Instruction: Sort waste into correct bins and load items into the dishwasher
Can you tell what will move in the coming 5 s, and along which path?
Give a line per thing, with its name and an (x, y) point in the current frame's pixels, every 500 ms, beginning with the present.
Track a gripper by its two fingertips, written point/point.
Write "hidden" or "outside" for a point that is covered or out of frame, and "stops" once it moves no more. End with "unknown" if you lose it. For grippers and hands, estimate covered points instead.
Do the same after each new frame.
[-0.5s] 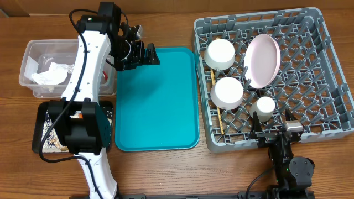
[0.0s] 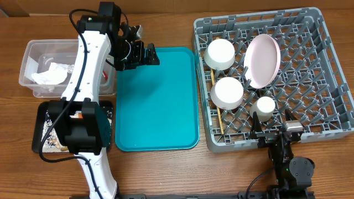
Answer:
robot's left gripper: (136, 67)/(159, 62) (126, 55)/(154, 56) (91, 70)/(131, 78) (97, 90)/(133, 98) (110, 95)/(142, 105) (114, 109)/(143, 117) (112, 115)/(141, 121) stops

